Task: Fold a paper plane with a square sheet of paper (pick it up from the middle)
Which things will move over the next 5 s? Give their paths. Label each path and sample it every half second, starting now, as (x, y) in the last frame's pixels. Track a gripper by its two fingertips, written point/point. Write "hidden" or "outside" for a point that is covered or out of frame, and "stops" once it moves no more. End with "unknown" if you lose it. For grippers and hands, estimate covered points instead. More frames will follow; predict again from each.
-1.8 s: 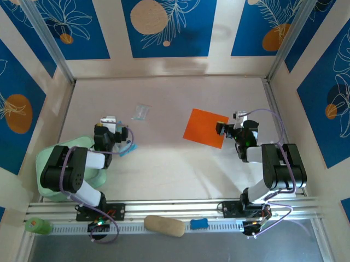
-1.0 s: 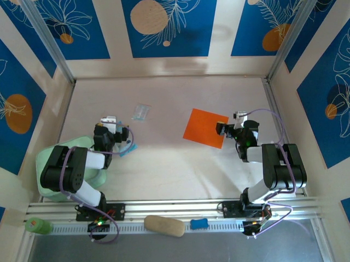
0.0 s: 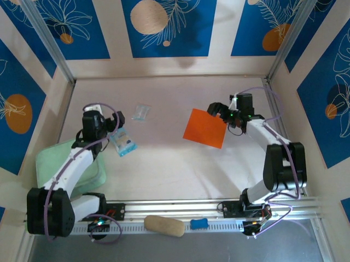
orange square paper sheet: (206, 128) (193, 136) (181, 145) (173, 151) (171, 153) (170, 155) (170, 155) (170, 155) (170, 155) (171, 155) (176, 151)
robot's left gripper: (101, 121)/(118, 115) (112, 133)/(126, 125) (114, 129)/(127, 121) (127, 139)/(138, 132) (150, 145)/(163, 145) (163, 149)/(179, 151) (161, 152)/(179, 154) (162, 152)/(180, 155) (162, 153)/(180, 155) (164, 153)/(178, 155) (171, 148)/(177, 148)
robot's right gripper: (210, 110)/(224, 117) (197, 119)/(209, 127) (185, 133)/(197, 139) (162, 151)/(174, 157) (188, 136)/(202, 144) (199, 140)/(213, 149) (199, 142)/(213, 151) (200, 142)/(213, 151) (201, 142)/(214, 151) (201, 142)/(214, 151) (206, 134)/(219, 143)

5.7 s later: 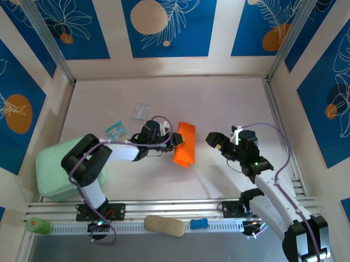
orange square paper sheet: (185, 144) (183, 151) (179, 153) (176, 153) (175, 153) stops
robot's left gripper: (182, 143)/(185, 141) (178, 150)/(182, 147) (171, 153)/(179, 150) (167, 151)/(174, 150) (168, 154)/(174, 153) (168, 154)/(174, 153) (167, 154)/(175, 152) (169, 149)/(177, 147) (168, 155)/(176, 153) (165, 148)/(176, 146) (162, 154)/(173, 151)
robot's right gripper: (207, 137)/(218, 145) (201, 143)/(210, 152) (199, 142)/(209, 151) (195, 142)/(205, 151) (187, 145)/(195, 151) (180, 155)/(182, 156) (181, 158)/(181, 158) (182, 156)/(182, 156) stops

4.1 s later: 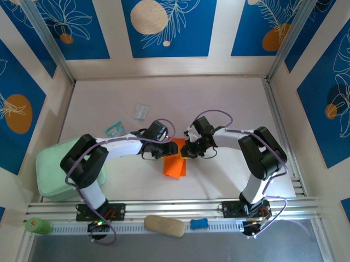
orange square paper sheet: (175, 157) (175, 156) (176, 155) (177, 155) (180, 155) (182, 155) (182, 154) (181, 154) (180, 154) stops
robot's left gripper: (167, 155)/(176, 153) (164, 148)/(175, 146) (163, 155)/(174, 153) (170, 158)/(178, 156) (172, 159)/(179, 156) (174, 158)/(180, 155) stops
robot's right gripper: (182, 157)/(182, 157) (182, 156)/(182, 156) (182, 156)/(182, 156) (180, 155)/(181, 155) (186, 148)/(191, 151) (186, 147)/(192, 151) (187, 146)/(194, 152) (184, 147)/(189, 152) (184, 146)/(188, 150) stops

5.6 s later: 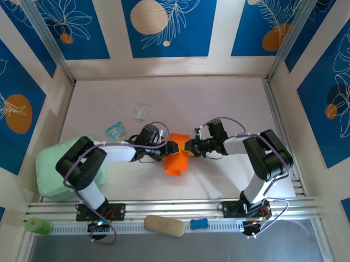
orange square paper sheet: (177, 153) (181, 152) (192, 145) (199, 143) (191, 149) (184, 156) stops
robot's left gripper: (170, 155)/(178, 151) (163, 151)/(173, 147) (162, 149)/(171, 145) (161, 148)/(170, 145) (159, 151)/(168, 147) (165, 156)/(174, 151) (170, 156)/(178, 152) (174, 155)/(180, 152) stops
robot's right gripper: (182, 149)/(183, 151) (187, 149)/(187, 149) (199, 137)/(199, 137) (198, 140)/(198, 140) (177, 149)/(177, 149) (180, 151)/(180, 151) (184, 151)/(184, 151) (185, 151)/(185, 152) (185, 148)/(187, 150) (191, 150)/(195, 153) (189, 157)/(191, 158)

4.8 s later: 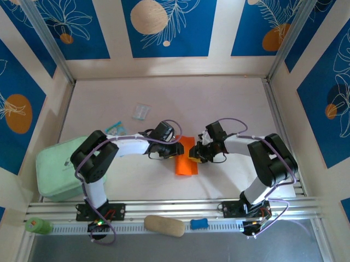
robot's right gripper: (189, 157)/(192, 159) (189, 157)/(190, 158) (186, 156)/(187, 157) (186, 156)/(186, 157) (190, 150)/(192, 152) (201, 152)/(203, 155) (199, 154)/(202, 156) stops

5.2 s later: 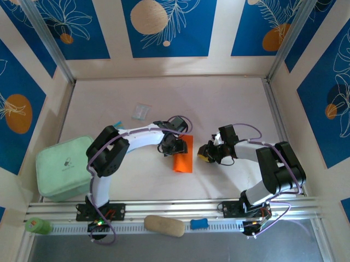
robot's left gripper: (172, 155)/(183, 153) (173, 155)/(183, 153) (173, 155)/(183, 153) (173, 155)/(183, 154) (173, 155)/(183, 154) (173, 155)/(183, 154) (173, 155)/(183, 154) (172, 153)/(183, 152) (184, 141)/(184, 141) (182, 147)/(182, 147) (178, 151)/(178, 151)
robot's right gripper: (198, 155)/(201, 157) (198, 152)/(200, 154) (198, 152)/(200, 154) (196, 154)/(199, 155) (195, 154)/(197, 155) (189, 152)/(189, 152) stops

